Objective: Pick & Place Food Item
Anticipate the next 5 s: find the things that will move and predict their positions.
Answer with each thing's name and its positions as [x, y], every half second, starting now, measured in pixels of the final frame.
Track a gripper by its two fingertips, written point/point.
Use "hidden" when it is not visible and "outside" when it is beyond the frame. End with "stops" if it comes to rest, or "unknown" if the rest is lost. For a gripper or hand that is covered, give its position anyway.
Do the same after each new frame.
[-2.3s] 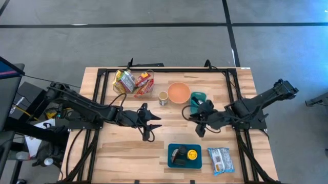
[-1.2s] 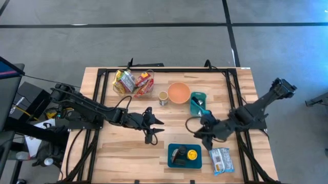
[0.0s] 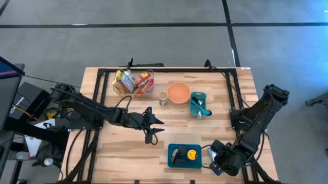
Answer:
light blue snack bag: [221, 161] [221, 161] [221, 161] [221, 161] [221, 161] [220, 161] [219, 159] [216, 155] [214, 152] [213, 149] [212, 148]
robot's right gripper: [214, 162]/[214, 162] [224, 170]/[224, 170] [228, 171]/[228, 171] [227, 168]/[230, 167] [226, 169]/[231, 167] [224, 171]/[228, 170] [225, 169]/[227, 168] [220, 164]/[222, 163] [217, 156]/[219, 155] [224, 157]/[226, 156] [226, 153]/[228, 152]

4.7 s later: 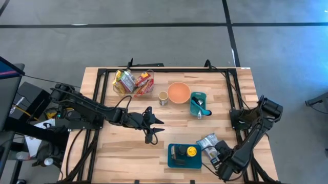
light blue snack bag: [212, 148] [212, 148] [212, 148] [212, 148] [212, 148] [212, 148] [212, 148] [211, 148] [212, 147] [214, 145] [213, 138]
robot's right gripper: [224, 157]/[226, 156] [226, 154]/[228, 152] [225, 155]/[229, 150] [225, 153]/[229, 148] [224, 153]/[228, 148] [223, 154]/[226, 149] [223, 153]/[225, 150] [224, 152]/[224, 152] [224, 152]/[224, 152] [223, 147]/[223, 147] [222, 138]/[222, 138]

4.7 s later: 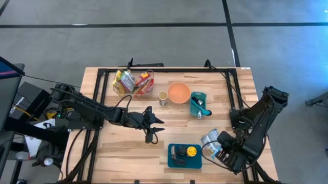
light blue snack bag: [215, 143] [212, 135] [207, 127] [197, 117] [187, 108] [183, 106] [179, 105] [179, 105] stops
robot's left gripper: [164, 123]/[164, 129] [164, 123]/[165, 129] [166, 124]/[166, 131] [167, 120]/[167, 127] [167, 113]/[168, 119] [166, 106]/[168, 114] [169, 103]/[172, 113] [169, 102]/[173, 111] [171, 102]/[174, 112] [171, 105]/[173, 113] [171, 106]/[172, 112]
robot's right gripper: [222, 144]/[222, 144] [219, 135]/[219, 135] [211, 126]/[211, 126] [201, 116]/[201, 116] [189, 105]/[189, 105] [186, 101]/[186, 101] [183, 100]/[183, 100] [184, 100]/[184, 100] [184, 100]/[184, 100] stops

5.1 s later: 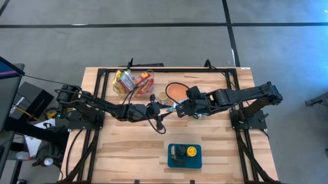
light blue snack bag: [178, 107] [178, 107] [177, 106] [175, 101] [172, 93] [159, 79] [144, 67] [136, 66] [134, 68] [132, 71] [132, 72]
robot's left gripper: [171, 107]/[172, 112] [171, 109]/[172, 109] [172, 109]/[172, 109] [171, 107]/[171, 107] [167, 98]/[167, 98] [153, 82]/[153, 82] [140, 70]/[140, 70] [132, 67]/[132, 67] [130, 70]/[130, 70] [130, 75]/[130, 75] [130, 78]/[130, 78]
robot's right gripper: [182, 102]/[182, 102] [182, 102]/[182, 102] [182, 103]/[183, 102] [185, 105]/[188, 102] [191, 112]/[194, 109] [195, 118]/[197, 116] [195, 118]/[195, 118] stops

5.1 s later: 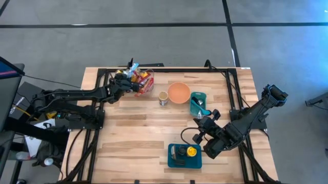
robot's left gripper: [130, 78]/[131, 78] [130, 78]/[133, 79] [126, 75]/[132, 76] [132, 78]/[136, 80] [141, 91]/[142, 92] [150, 103]/[150, 103] [156, 105]/[156, 105] stops
robot's right gripper: [194, 119]/[194, 119] [194, 119]/[194, 119] [194, 119]/[194, 119] [194, 119]/[194, 119] [194, 118]/[194, 118] [194, 119]/[194, 119] [193, 116]/[193, 116] [192, 110]/[192, 110] [196, 105]/[196, 105] [183, 113]/[183, 113] [172, 114]/[172, 114]

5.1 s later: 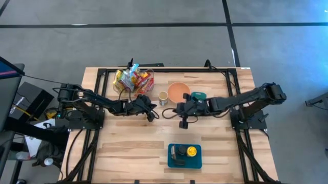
robot's left gripper: [156, 106]/[156, 106] [156, 106]/[156, 106] [157, 107]/[157, 107] [155, 101]/[160, 110] [155, 100]/[160, 110] [158, 98]/[164, 107] [158, 97]/[164, 105] [160, 96]/[166, 105] [162, 96]/[169, 105] stops
robot's right gripper: [173, 112]/[173, 112] [177, 105]/[177, 105] [184, 99]/[184, 99] stops

